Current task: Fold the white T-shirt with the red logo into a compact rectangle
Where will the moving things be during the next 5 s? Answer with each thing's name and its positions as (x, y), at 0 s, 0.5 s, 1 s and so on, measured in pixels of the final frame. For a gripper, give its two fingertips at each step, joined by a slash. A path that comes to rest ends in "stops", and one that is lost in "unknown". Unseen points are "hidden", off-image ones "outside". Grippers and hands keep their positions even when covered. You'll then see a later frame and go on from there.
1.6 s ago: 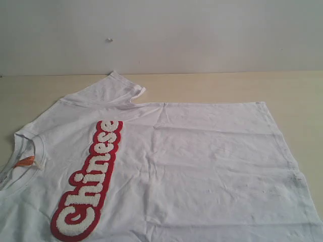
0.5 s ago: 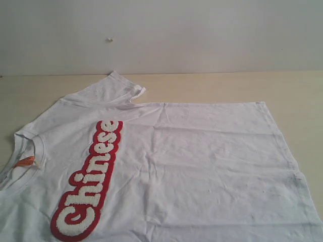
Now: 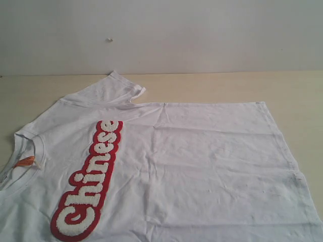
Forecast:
robot's left gripper: outside outside outside outside outside outside outside outside outside outside (21, 119)/(21, 119)
robot's right gripper: outside outside outside outside outside outside outside outside outside (282, 18)/(284, 18) outside

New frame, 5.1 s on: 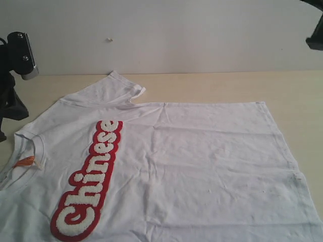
robot's left gripper: (23, 118)/(24, 118) (26, 115)/(27, 116) (34, 119)/(34, 120) (36, 115)/(36, 115) (43, 138)/(43, 138) (44, 149)/(44, 149) (50, 141)/(52, 171) (48, 141)/(52, 181) (43, 146)/(30, 191) (45, 146)/(33, 191) (46, 146)/(34, 191)
robot's right gripper: outside (314, 8)/(314, 7) (321, 41)/(321, 41) (314, 76)/(314, 76) (278, 113)/(278, 113) (283, 157)/(283, 157) (280, 168)/(280, 150) (277, 171)/(277, 135) (289, 180)/(275, 142) (283, 192)/(272, 152) (274, 193)/(267, 154)

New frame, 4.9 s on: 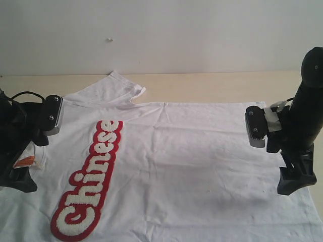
white T-shirt with red logo: (154, 168) (154, 168) (154, 168) (154, 168) (154, 168) (154, 169) (152, 170) (152, 170) (149, 168) (136, 148) (130, 114)
robot's left gripper: (45, 146)/(33, 191) (48, 146)/(37, 190) (42, 158)/(23, 201) (31, 144)/(12, 184) (39, 146)/(20, 184) (42, 153)/(25, 190) (37, 169)/(36, 171) (37, 168)/(36, 171) (36, 163)/(35, 165) (9, 101)/(8, 104) outside
robot's right gripper: (280, 194)/(270, 153) (277, 192)/(268, 152) (281, 190)/(274, 151) (280, 189)/(274, 149) (279, 187)/(273, 147) (278, 187)/(273, 147) (277, 193)/(271, 154) (273, 182)/(270, 167) (270, 162)/(270, 160) (297, 94)/(297, 92) outside

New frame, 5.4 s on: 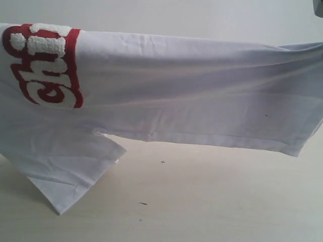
white T-shirt with red logo: (136, 99) (149, 149) (151, 170) (146, 172) (140, 174) (138, 174) (138, 174) (139, 173) (140, 168) stops
robot's left gripper: outside outside outside (0, 133)/(0, 136) (29, 115)/(32, 126) (9, 106)/(15, 116) (60, 112)/(61, 112) (86, 145)/(86, 145) (94, 136)/(94, 136) (84, 129)/(84, 129) (47, 187)/(47, 192)
robot's right gripper: outside outside outside (297, 126)/(298, 124) (263, 123)/(266, 114) (249, 123)/(268, 92) (246, 116)/(247, 116) (238, 139)/(238, 139) (245, 131)/(246, 131) (249, 114)/(249, 114) (246, 115)/(247, 115)

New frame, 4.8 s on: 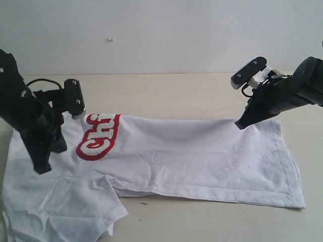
white T-shirt with red logo: (139, 166) (139, 166) (139, 166) (139, 166) (145, 163) (153, 160) (158, 157) stops
robot's left gripper: (64, 150)/(64, 151) (66, 204)/(65, 227) (68, 227)/outside outside (47, 205)/(47, 207) (66, 129)/(66, 130) (69, 145)/(69, 147) (102, 158)/(102, 158) (100, 144)/(100, 144) (103, 127)/(103, 127) (34, 132)/(35, 133)
robot's right gripper: (248, 111)/(248, 111) (246, 117)/(246, 117) (244, 121)/(244, 120) (243, 125)/(243, 125) (243, 125)/(243, 125) (242, 125)/(243, 125) (242, 125)/(242, 125) (242, 125)/(242, 125) (242, 125)/(242, 125) (242, 126)/(242, 126) (240, 127)/(240, 127)

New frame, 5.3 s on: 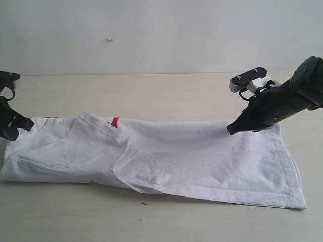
white T-shirt with red logo: (158, 157) (158, 157) (158, 157) (158, 157) (158, 157) (158, 157) (158, 157) (160, 157) (172, 158) (158, 156) (144, 154)
robot's left gripper: (16, 138)/(16, 138) (49, 141)/(49, 141) (26, 168)/(26, 168) (26, 163)/(26, 163) outside/(9, 134) outside/(18, 144) (2, 156)/(26, 144) (26, 157)/(46, 147) (52, 164)/(58, 162) (41, 165)/(43, 164) (9, 143)/(11, 142)

